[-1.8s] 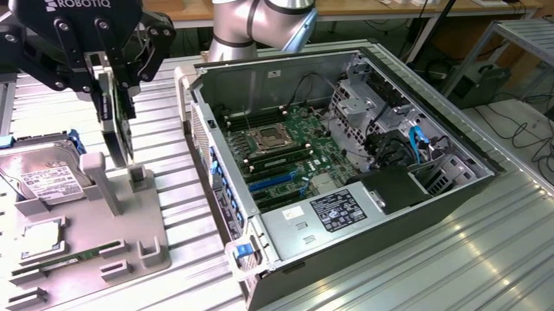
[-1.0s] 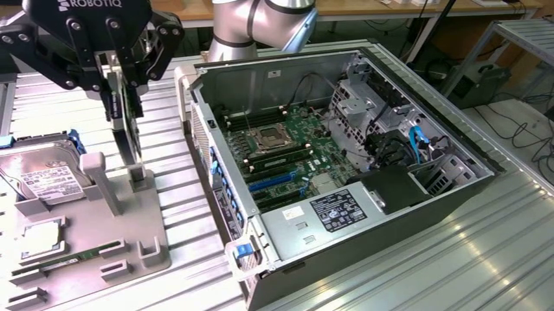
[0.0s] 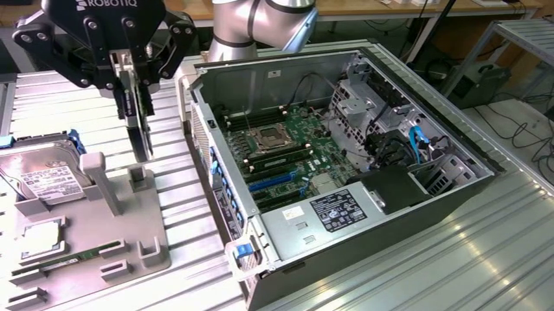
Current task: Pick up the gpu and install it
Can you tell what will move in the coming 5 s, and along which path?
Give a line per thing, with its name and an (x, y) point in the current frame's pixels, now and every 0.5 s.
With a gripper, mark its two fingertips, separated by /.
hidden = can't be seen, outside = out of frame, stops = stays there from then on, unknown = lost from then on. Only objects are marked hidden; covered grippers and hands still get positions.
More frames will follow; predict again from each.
graphics card: (136, 113) (141, 112) (148, 111) (155, 110) (162, 110) (171, 110) (181, 109) (191, 108) (200, 107) (210, 105) (220, 104)
gripper: (147, 112)/(128, 115) (153, 111)/(134, 114) (157, 110)/(140, 113) (165, 109)/(147, 112) (171, 109)/(153, 112) (178, 111)/(161, 113) (188, 110)/(172, 113) (196, 110)/(180, 112) (204, 109)/(188, 112) (213, 107)/(198, 110) (221, 106)/(206, 109)

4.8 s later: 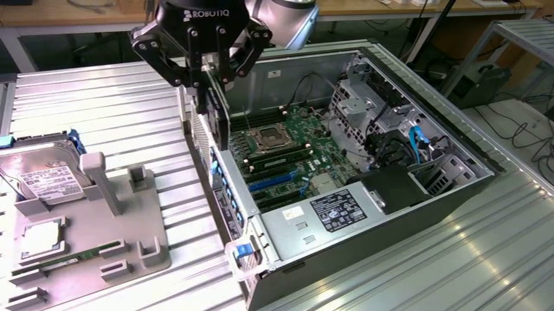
graphics card: (216, 105) (225, 103) (234, 101) (244, 100) (255, 99) (266, 98) (273, 96) (282, 94) (292, 92) (303, 90) (312, 88)
gripper: (218, 107)/(203, 109) (226, 105)/(212, 108) (236, 104)/(221, 106) (245, 102)/(231, 105) (253, 101)/(239, 104) (263, 99)/(249, 102) (270, 98)/(257, 101) (277, 97)/(265, 99) (288, 95)/(276, 97) (299, 93)/(288, 95) (310, 91)/(298, 93)

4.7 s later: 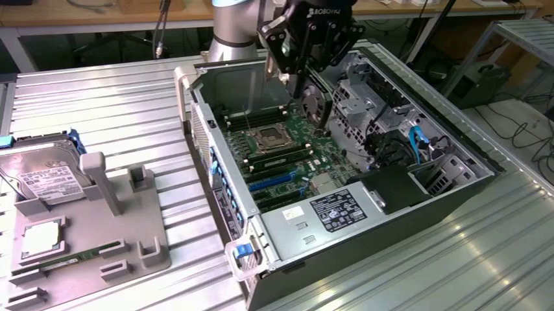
graphics card: (307, 89) (316, 87) (324, 85) (333, 83) (343, 81) stops
gripper: (304, 92)/(293, 94) (312, 91)/(301, 93) (321, 89)/(310, 91) (331, 87)/(321, 89) (343, 85)/(333, 87) stops

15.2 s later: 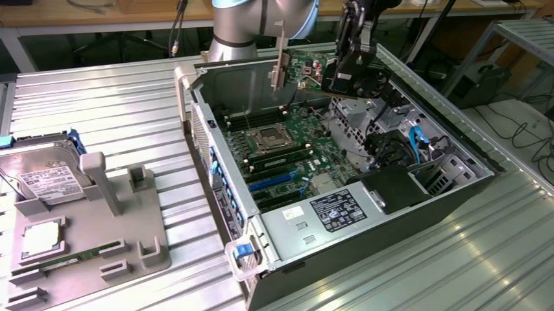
graphics card: (332, 75) (331, 76) (330, 76) (330, 77) (329, 78) (326, 81) (323, 83) (322, 86) (320, 88) (318, 91) (317, 93)
gripper: (337, 81)/(338, 88) (337, 81)/(338, 88) (336, 81)/(338, 88) (335, 81)/(338, 89) (334, 82)/(337, 90) (330, 85)/(333, 93) (327, 87)/(331, 95) (325, 89)/(329, 96) (324, 91)/(328, 99) (322, 94)/(327, 102) (321, 96)/(326, 104)

